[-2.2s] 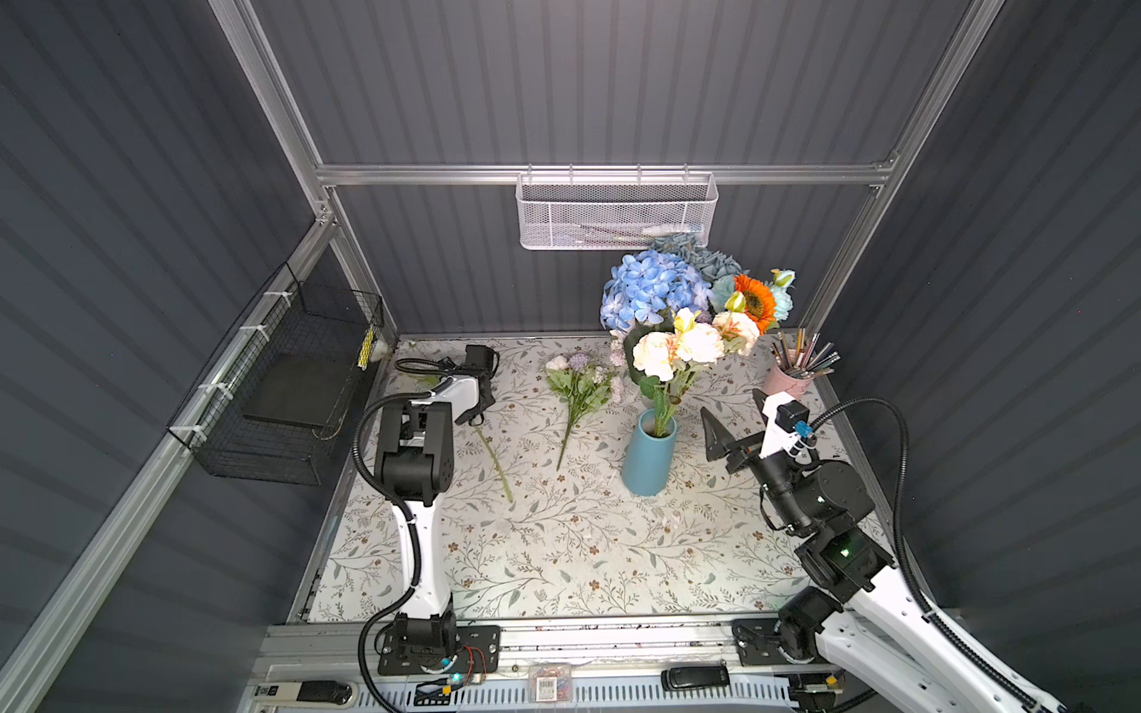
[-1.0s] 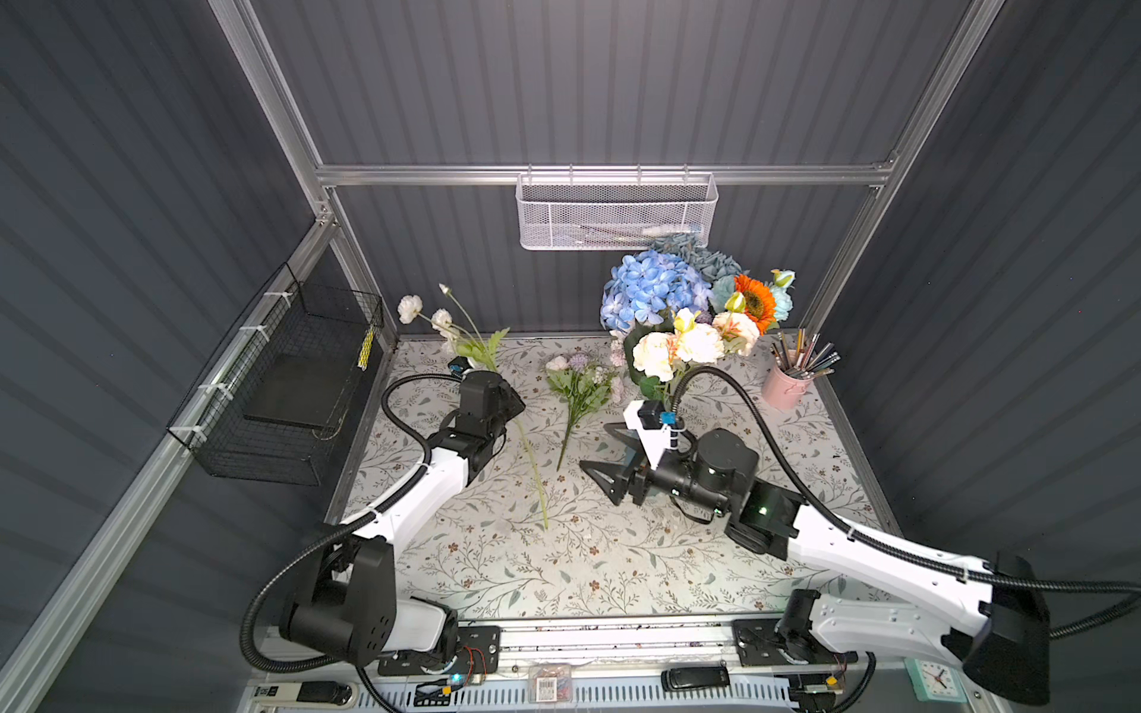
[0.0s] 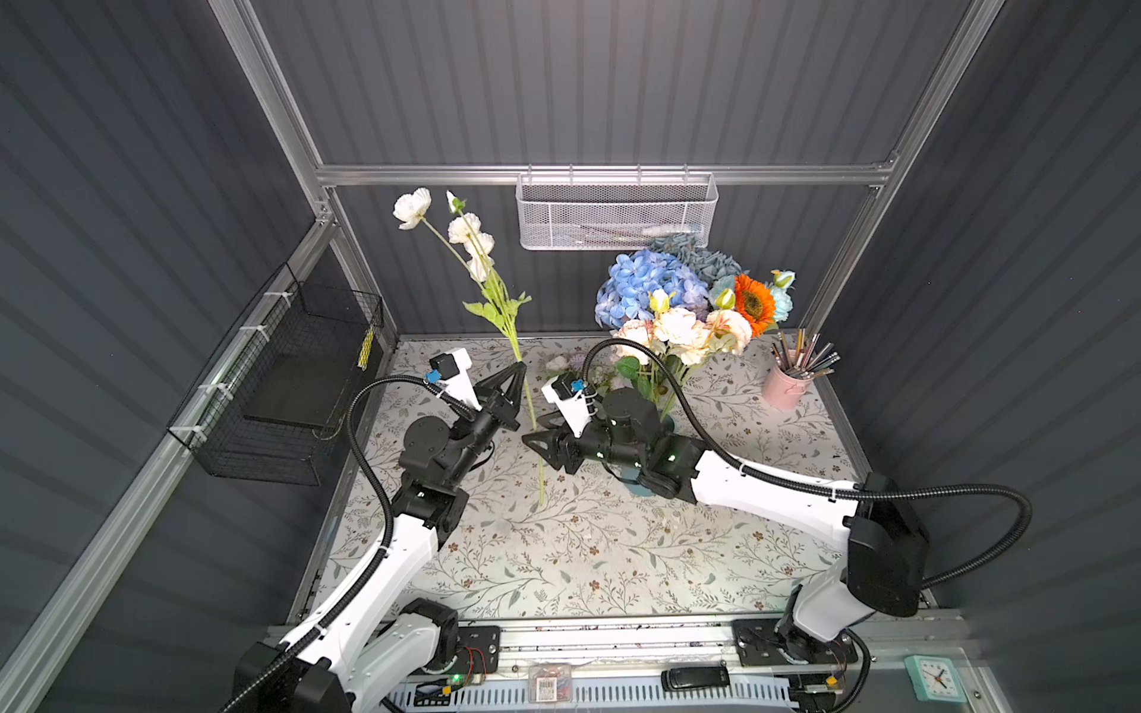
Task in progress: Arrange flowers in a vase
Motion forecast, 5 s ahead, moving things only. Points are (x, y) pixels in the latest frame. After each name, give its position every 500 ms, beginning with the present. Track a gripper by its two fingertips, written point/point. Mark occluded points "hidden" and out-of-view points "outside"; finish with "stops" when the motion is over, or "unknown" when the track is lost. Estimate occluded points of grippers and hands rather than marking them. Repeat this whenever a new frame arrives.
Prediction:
white long-stemmed flower: (492, 307) (505, 310) (508, 301) (527, 276) (553, 255) (607, 239) (624, 244) (646, 234) (651, 276) (642, 309) (632, 337)
robot's left gripper: (521, 364)/(522, 364) (533, 371)/(534, 371) (505, 374)/(535, 372) (476, 397)/(496, 378) (524, 399)/(546, 386) (577, 392)/(604, 388) (594, 390)/(621, 390) (601, 400)/(628, 399) stops
robot's right gripper: (523, 439)/(537, 422) (533, 419)/(533, 418) (537, 416)/(538, 416) (557, 399)/(557, 398) (591, 399)/(591, 398) (662, 380)/(663, 379) (663, 370)/(663, 369) (669, 369)/(669, 368) (663, 392)/(663, 392) (661, 415)/(662, 414) (650, 426)/(670, 414)

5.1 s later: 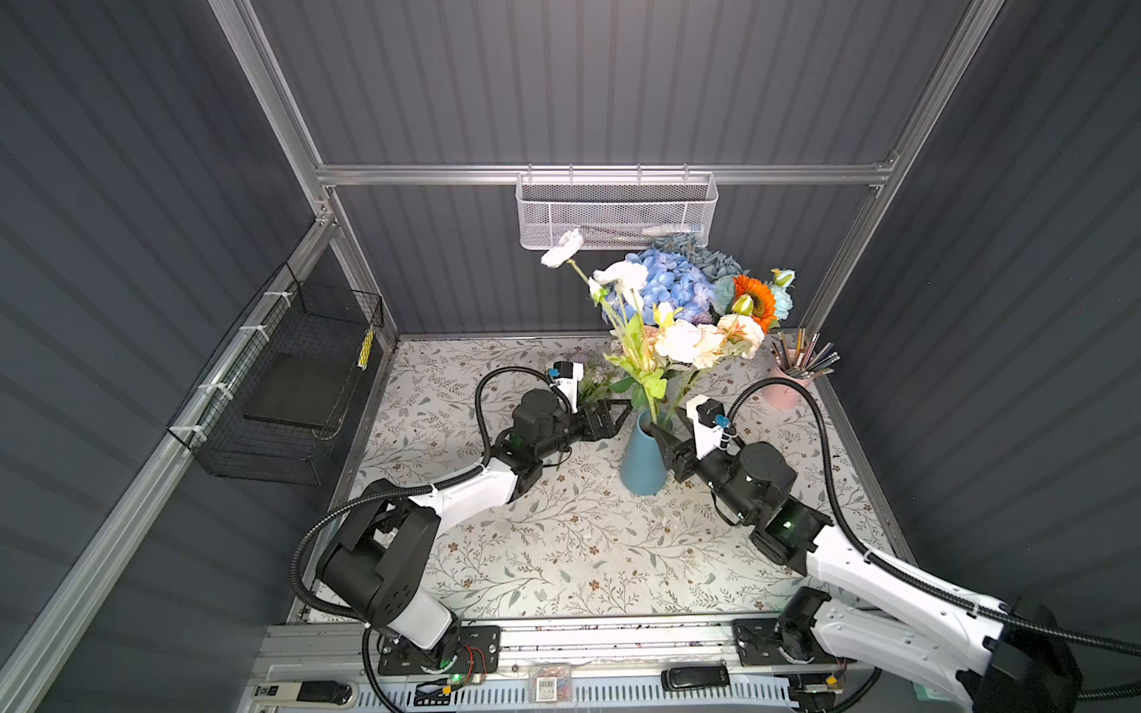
white long-stemmed flower: (629, 342) (567, 406) (569, 405) (569, 405) (570, 405) (570, 405) (571, 406) (573, 410) (578, 400) stops
lilac and white bouquet: (578, 394) (578, 394) (578, 394) (578, 394) (577, 394) (565, 384) (523, 342) (479, 304) (505, 251) (550, 219) (574, 207)
cream rose spray: (695, 348) (670, 353) stops
robot's left gripper: (604, 404)/(632, 403) (601, 404)/(629, 403) (551, 410)/(589, 408) (550, 439)/(574, 440) (563, 436)/(570, 437) (558, 435)/(560, 435) (520, 391)/(522, 391) (482, 375)/(484, 374) (519, 337)/(521, 338) (556, 307)/(558, 308) (566, 296)/(568, 297)
robot's right gripper: (652, 424)/(675, 409) (641, 415)/(663, 398) (648, 413)/(679, 393) (666, 409)/(713, 392) (683, 405)/(732, 391) (681, 406)/(730, 392) (678, 405)/(725, 389) (659, 399)/(701, 376) (626, 306)/(653, 282) (574, 289)/(590, 269) (559, 298)/(569, 279)

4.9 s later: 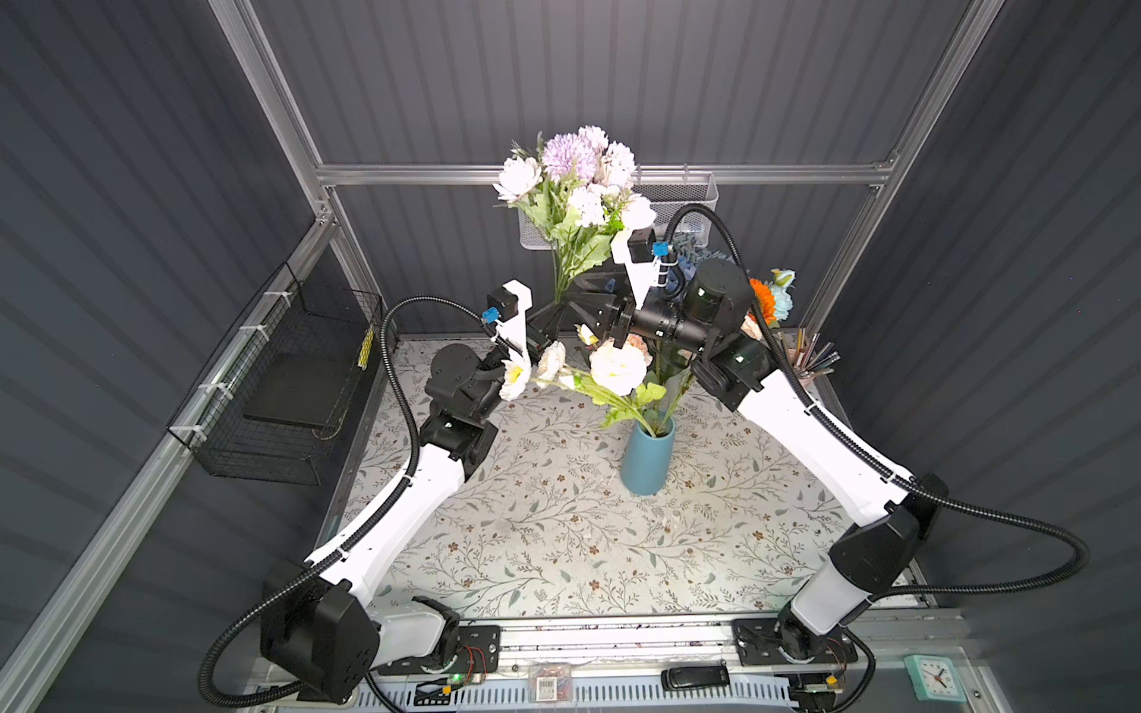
white long-stemmed flower: (587, 394) (581, 403) (581, 403) (594, 436) (588, 432) (573, 410) stops
lilac and white bouquet: (572, 209) (581, 203) (581, 203) (622, 190) (696, 221) (765, 283) (729, 350) (719, 368) (712, 379) (704, 386) (697, 393)
robot's left gripper: (564, 298)/(566, 299) (577, 299)/(578, 301) (578, 298)/(580, 300) (539, 303)/(581, 329) (536, 332)/(576, 345) (531, 349)/(572, 356) (521, 367)/(562, 364) (535, 389)/(572, 386) (545, 390)/(580, 386) (558, 394)/(591, 392) (561, 396)/(594, 394)
robot's right gripper: (560, 299)/(571, 280) (559, 294)/(567, 279) (561, 288)/(561, 286) (575, 276)/(576, 274) (640, 278)/(641, 276) (697, 329)/(698, 327) (682, 398)/(683, 396) (677, 390)/(678, 389) (676, 400)/(677, 399) (663, 416)/(664, 415) (660, 425)/(671, 418)

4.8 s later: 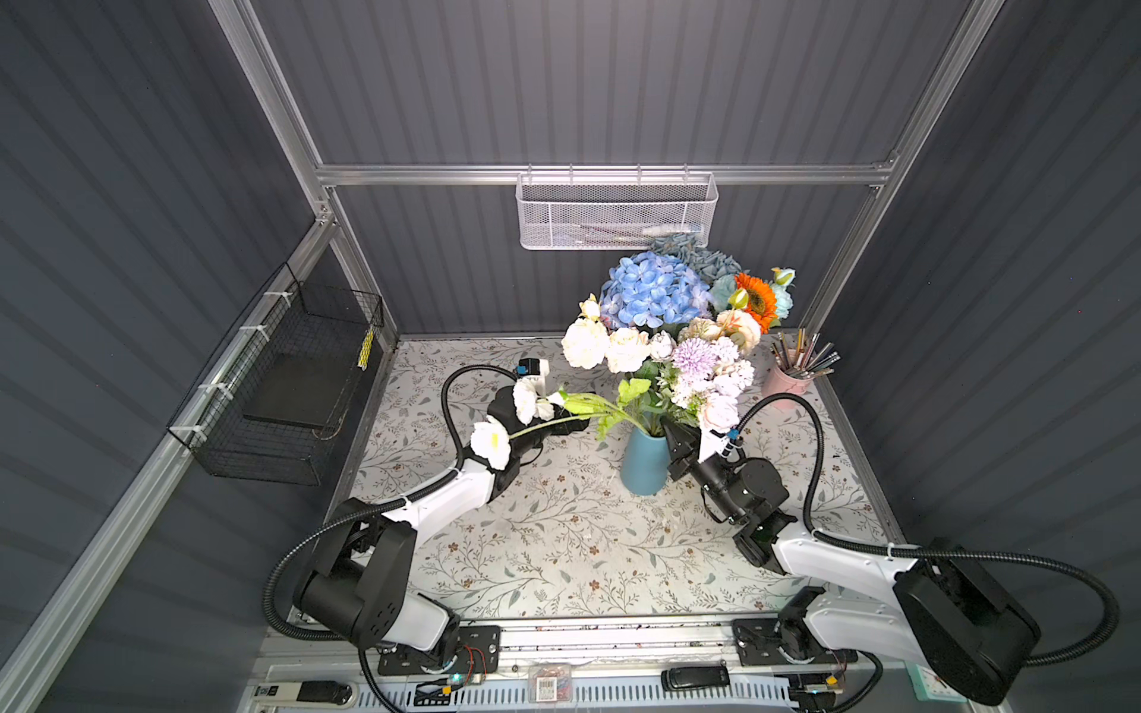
white long-stemmed flower: (574, 415) (572, 412) (572, 412) (574, 413) (573, 412) (572, 412) (572, 412) (572, 412) (572, 412) (570, 403) (566, 392)
lilac and white bouquet: (701, 389) (692, 399) (688, 398) (682, 403) (678, 407) (676, 410) stops
robot's left gripper: (561, 396)/(594, 394) (562, 396)/(595, 394) (562, 395)/(595, 393) (563, 395)/(596, 393) (563, 393)/(596, 392) (564, 394)/(597, 393) (564, 396)/(597, 395) (560, 396)/(594, 394) (574, 404)/(607, 402) (586, 412)/(617, 409) (587, 412)/(618, 409)
robot's right gripper: (661, 419)/(664, 417) (664, 426)/(682, 415) (673, 417)/(675, 416) (663, 424)/(663, 424) (666, 436)/(694, 418) (657, 430)/(675, 418) (653, 438)/(667, 429) (668, 459)/(705, 436) (650, 472)/(684, 449) (635, 451)/(670, 428) (630, 436)/(659, 417)

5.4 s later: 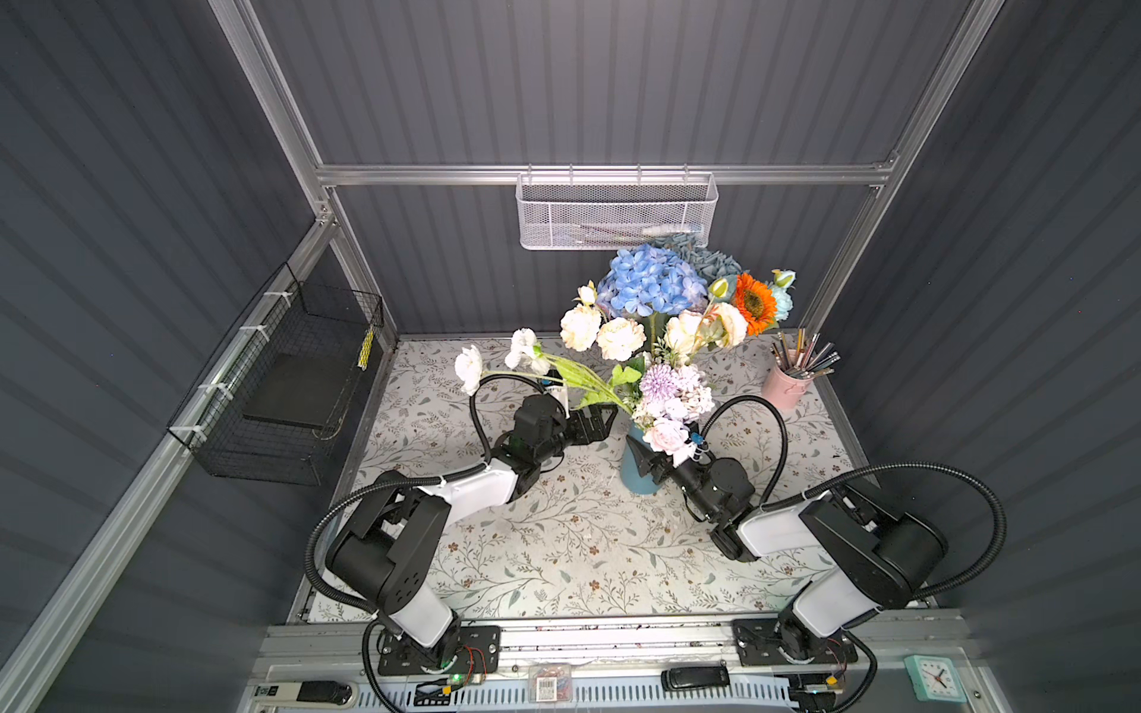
white long-stemmed flower: (563, 383) (507, 412) (458, 420) (434, 409) (436, 405) (442, 400) (447, 394) stops
lilac and white bouquet: (667, 410) (622, 416) (576, 407) (554, 398) (545, 383) (549, 381) (555, 383) (564, 387) stops
teal vase: (645, 453) (615, 464) (588, 466) (574, 456) (547, 424) (545, 420) (549, 423) stops
blue hydrangea: (651, 289) (585, 302) (517, 304) (484, 301) (480, 277) (492, 271) (505, 271) (521, 267) stops
cream rose spray: (649, 337) (593, 350) (532, 347) (501, 342) (496, 325) (506, 320) (516, 319) (526, 316) stops
robot's left gripper: (583, 410)/(615, 407) (511, 394)/(548, 383) (461, 415)/(498, 396) (489, 414)/(521, 397) (475, 399)/(511, 383) (476, 402)/(512, 386) (477, 402)/(513, 386) (477, 402)/(513, 386) (458, 414)/(497, 398) (428, 425)/(472, 412) (435, 430)/(476, 425)
robot's right gripper: (628, 437)/(658, 417) (593, 456)/(620, 430) (555, 447)/(581, 419) (546, 444)/(571, 415) (516, 411)/(540, 383) (517, 414)/(541, 387) (525, 418)/(550, 390) (537, 425)/(566, 393) (577, 453)/(608, 425) (651, 412)/(692, 401) (729, 413)/(777, 413)

